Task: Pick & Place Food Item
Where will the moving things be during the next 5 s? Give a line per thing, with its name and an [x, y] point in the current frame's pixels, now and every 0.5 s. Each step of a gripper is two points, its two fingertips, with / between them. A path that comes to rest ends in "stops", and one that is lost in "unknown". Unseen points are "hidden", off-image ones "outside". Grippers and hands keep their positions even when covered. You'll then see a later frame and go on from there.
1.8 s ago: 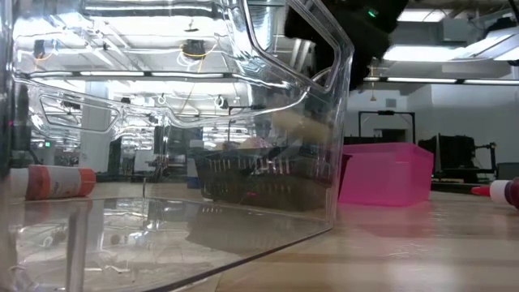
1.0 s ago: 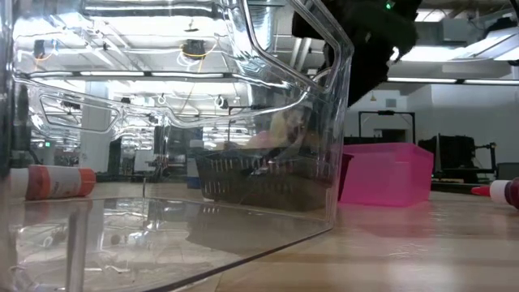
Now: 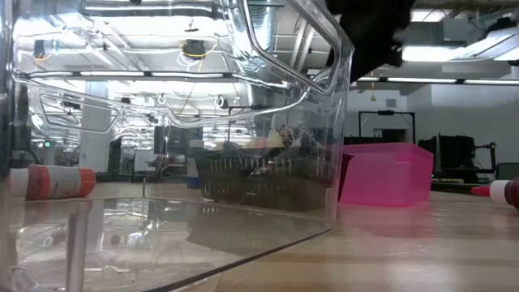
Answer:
red food coloring bottle: [509, 193] [509, 193] [509, 193] [509, 193] [507, 192] [440, 145] [356, 86] [272, 28] [246, 29] [258, 75] [260, 151]
robot's right gripper: [332, 71]/[340, 86] [482, 70]/[497, 82] [495, 147]/[511, 144] outside outside [458, 86]/[475, 101] outside outside/[247, 30] [249, 18]/[261, 58] [246, 7]/[261, 58] outside/[267, 51]

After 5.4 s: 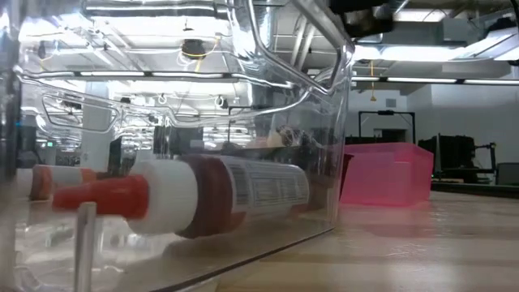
blue food coloring bottle: hidden hidden hidden hidden hidden [495, 58] [405, 40] [294, 18] [275, 39] [137, 157] [110, 185]
robot's left gripper: outside outside outside outside outside outside outside outside outside [120, 30]/[117, 13] [15, 109]/[12, 91]
robot's right gripper: outside/[330, 19] outside outside outside outside outside outside outside/[313, 8] outside/[293, 23] outside/[307, 27] outside

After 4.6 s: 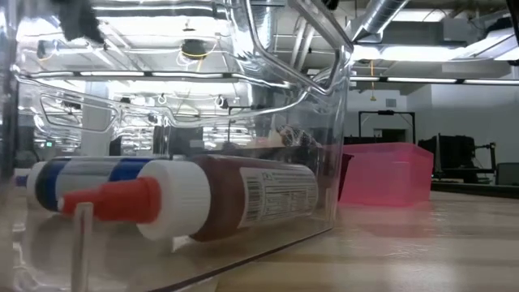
red food coloring bottle: [215, 197] [215, 197] [239, 197] [249, 198] [257, 199] [259, 199] [259, 199] [259, 199] [260, 199] stops
blue food coloring bottle: [104, 185] [112, 185] [130, 186] [135, 186] [136, 187] [136, 187] [136, 187] [136, 187] [132, 187] [111, 190] [91, 193]
orange food coloring bottle: [49, 182] [49, 182] [42, 182] [41, 182] [48, 172] [97, 83] [144, 7] [167, 35] [185, 59] hidden hidden
clear plastic bin: [177, 146] [177, 146] [186, 146] [189, 146] [191, 146] stops
robot's left gripper: [104, 42]/[99, 25] outside outside outside/[6, 200] outside/[6, 185] [49, 55]/[44, 34] [171, 12]/outside [115, 82]/[98, 59] [147, 119]/[130, 101] [171, 53]/[153, 24] [198, 45]/[192, 24]
robot's right gripper: outside/[321, 14] outside outside outside outside outside outside/[369, 9] outside outside outside outside

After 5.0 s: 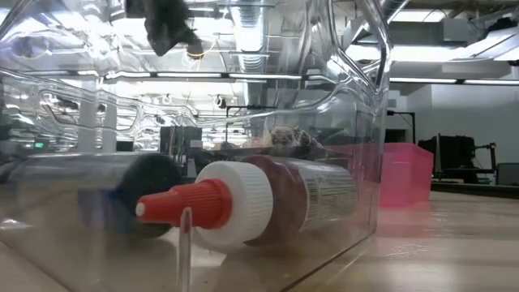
blue food coloring bottle: [195, 164] [195, 164] [194, 164] [194, 157] [181, 114] [178, 60] [221, 49] [216, 78] [200, 116] [176, 141] [181, 145]
robot's left gripper: [198, 45]/[192, 24] [194, 105]/[202, 101] [198, 147]/[212, 143] [198, 150]/[204, 150] [199, 108]/[204, 104] [159, 37]/[156, 24] [247, 36]/[244, 21] [220, 80]/[216, 66] [215, 104]/[212, 96] [215, 106]/[211, 94] [228, 52]/[230, 34]

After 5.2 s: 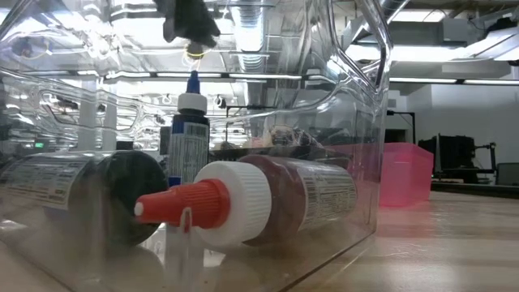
blue food coloring bottle: hidden hidden hidden hidden hidden hidden hidden hidden hidden [292, 61] [247, 32]
robot's left gripper: [218, 47]/[221, 37] [222, 86]/[228, 76] [242, 67]/[247, 56] [220, 10]/outside [216, 9]/outside [218, 6]/outside [218, 5]/outside [218, 5]/outside [218, 5]/outside [210, 18]/[213, 3] [211, 22]/[213, 8]
robot's right gripper: outside outside [348, 44]/[365, 47] [316, 109]/[330, 112] [317, 131]/[329, 134] [310, 137]/[322, 139] [309, 151]/[320, 153] [310, 151]/[317, 153] [315, 117]/[320, 119] [327, 0]/[330, 15] outside/[269, 9]

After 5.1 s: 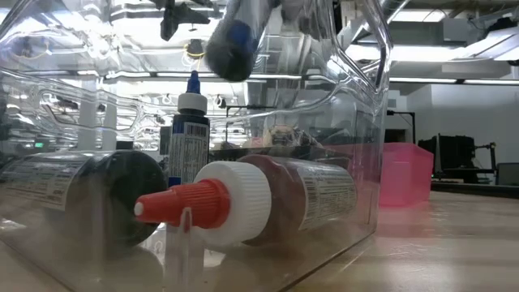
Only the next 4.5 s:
blue food coloring bottle: [242, 28] [227, 70] [213, 113] [208, 138] stops
red and white snack packet: hidden hidden hidden hidden hidden hidden hidden [239, 131] [248, 96] [281, 96]
robot's left gripper: [211, 22]/[213, 7] [207, 25]/[210, 10] [202, 33]/[205, 20] [187, 85]/[188, 81] [213, 155]/[209, 161] [235, 174]/[231, 182] [240, 181]/[238, 188] [244, 136]/[244, 136] [244, 43]/[244, 43] [284, 52]/[284, 52]
robot's right gripper: outside/[264, 15] [241, 49]/[250, 68] [235, 62]/[254, 97] [275, 19]/[288, 44] outside/[329, 16] [327, 9]/[341, 26] [331, 12]/[345, 28] [331, 8]/[346, 24] outside/[352, 7] outside

